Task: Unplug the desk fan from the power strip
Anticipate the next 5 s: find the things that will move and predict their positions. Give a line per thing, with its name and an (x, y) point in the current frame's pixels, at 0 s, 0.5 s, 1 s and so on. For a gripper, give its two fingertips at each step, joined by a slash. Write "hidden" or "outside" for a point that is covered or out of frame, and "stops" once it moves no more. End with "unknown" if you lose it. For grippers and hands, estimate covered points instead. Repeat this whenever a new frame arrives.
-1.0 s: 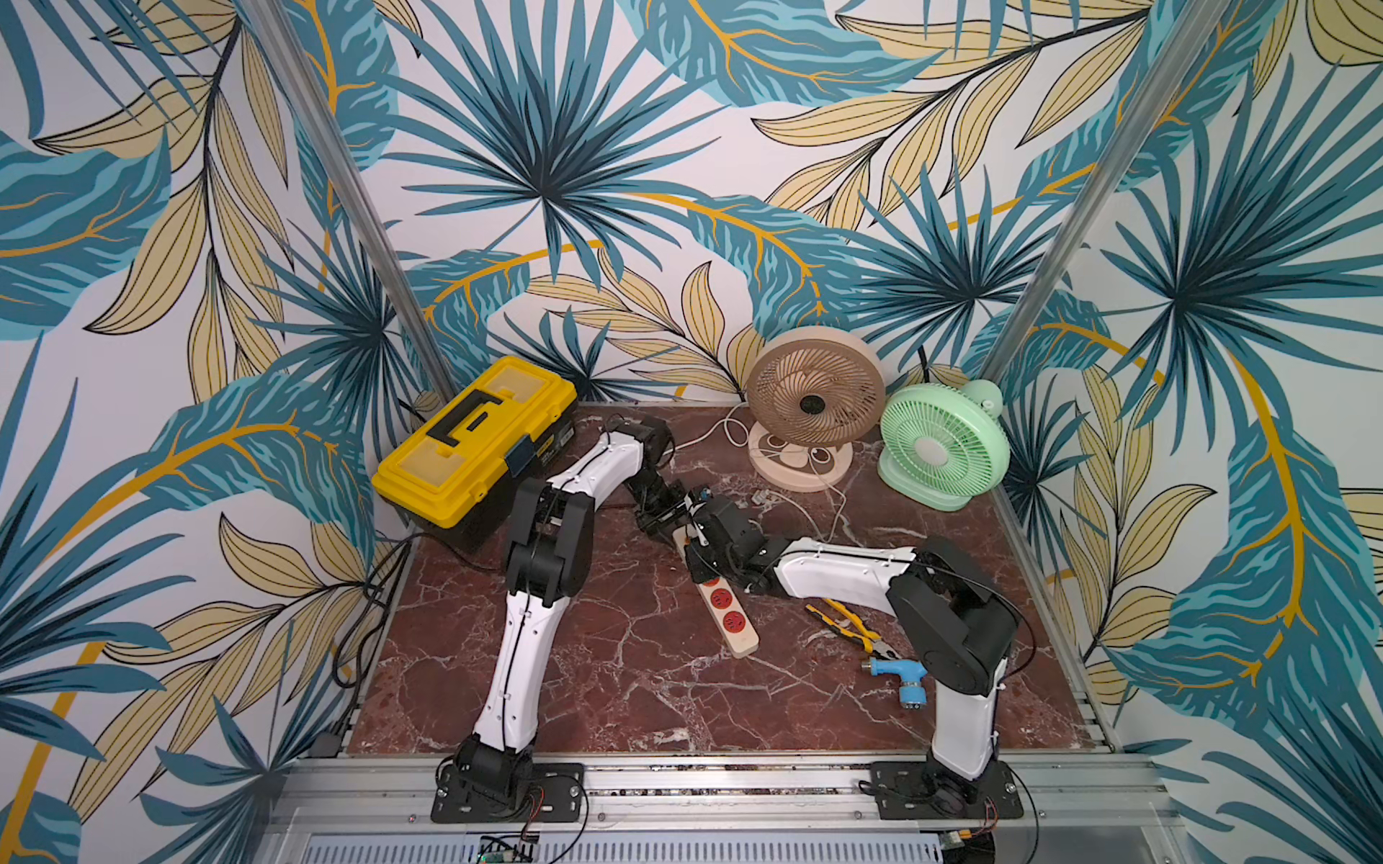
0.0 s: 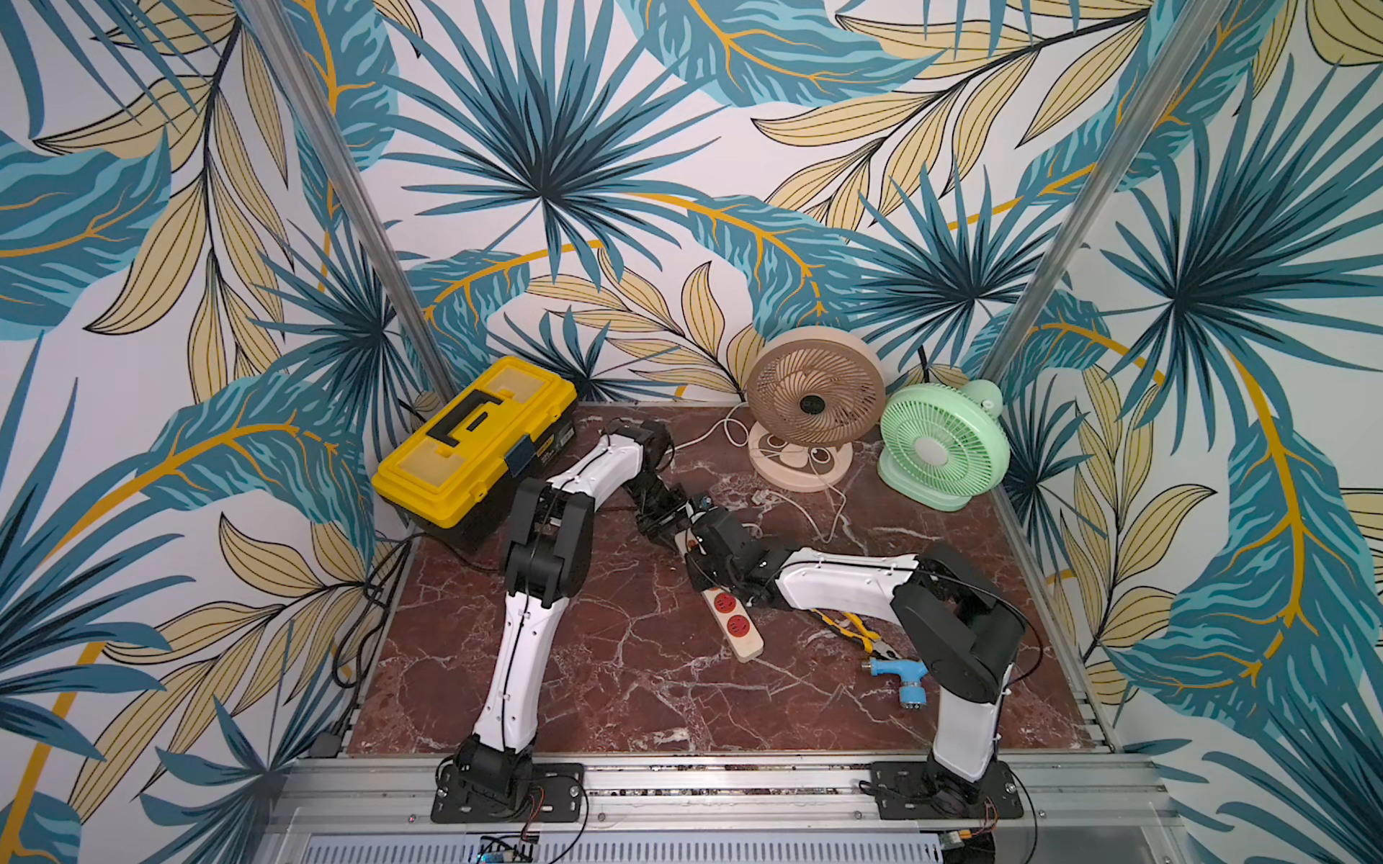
right gripper: (694, 568)/(711, 559) (693, 562)/(711, 552) (678, 553)/(696, 542) (669, 547)/(688, 537) (685, 558)/(703, 549) (697, 566)/(714, 557) (680, 556)/(698, 546) (663, 547)/(682, 537) (669, 550)/(688, 539) (686, 555)/(705, 546) (691, 559)/(708, 550)

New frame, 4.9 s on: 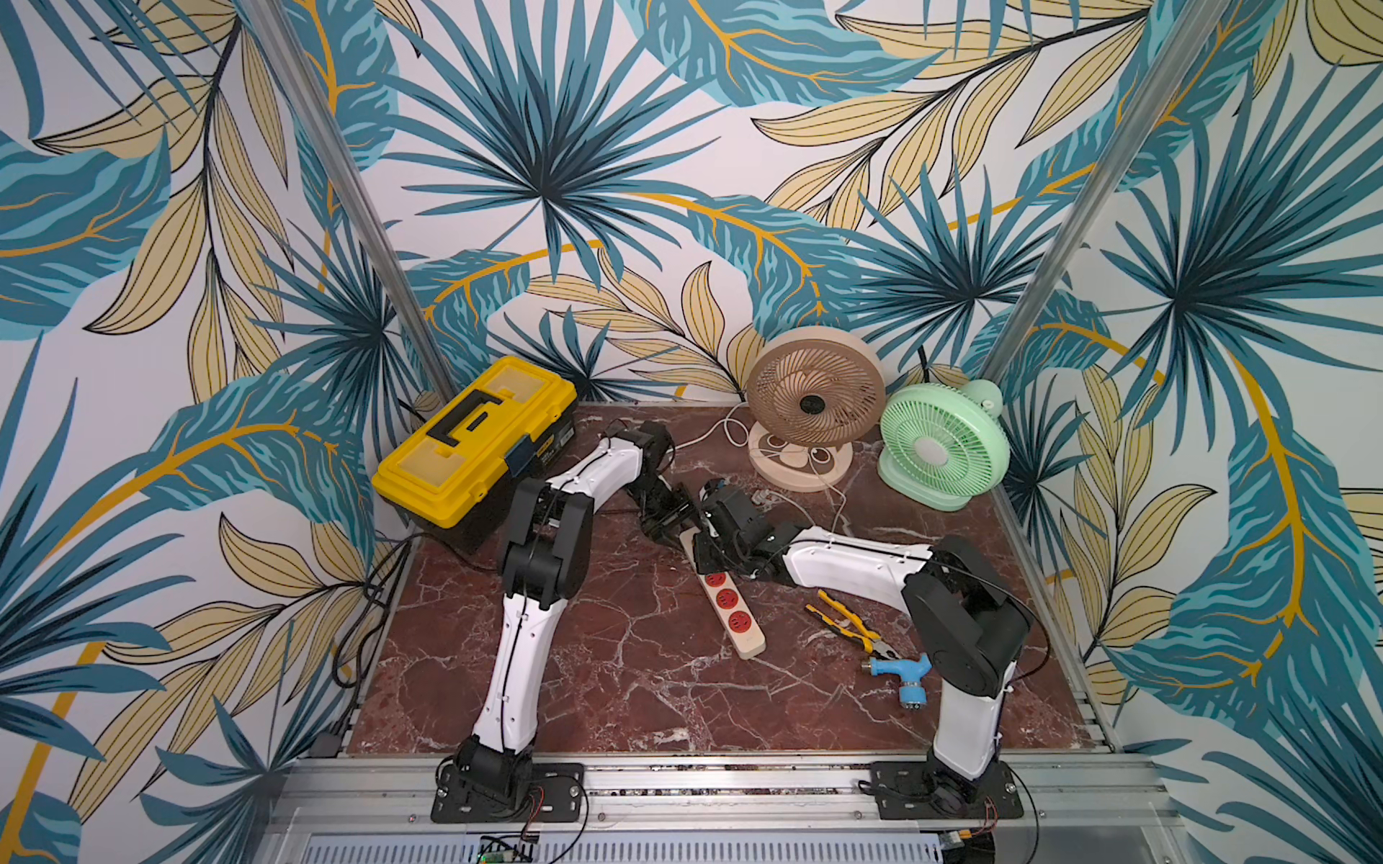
beige power strip with red sockets: (722, 592) (724, 598) (724, 598) (710, 596) (696, 594) stops
left gripper: (668, 542)/(696, 525) (661, 540)/(689, 525) (659, 540)/(687, 525) (649, 543)/(678, 525) (639, 546)/(669, 525) (636, 545)/(666, 525) (625, 543)/(666, 517) (628, 518)/(660, 492) (626, 496)/(629, 474) (585, 527)/(580, 502) (527, 535)/(577, 530)
right gripper: (700, 559)/(718, 551) (653, 557)/(670, 544) (650, 549)/(668, 538) (660, 517)/(678, 508) (670, 486)/(687, 479) (676, 481)/(693, 475) (672, 488)/(679, 472) (685, 500)/(680, 473) (727, 516)/(735, 489) (782, 538)/(827, 519) (864, 546)/(938, 546)

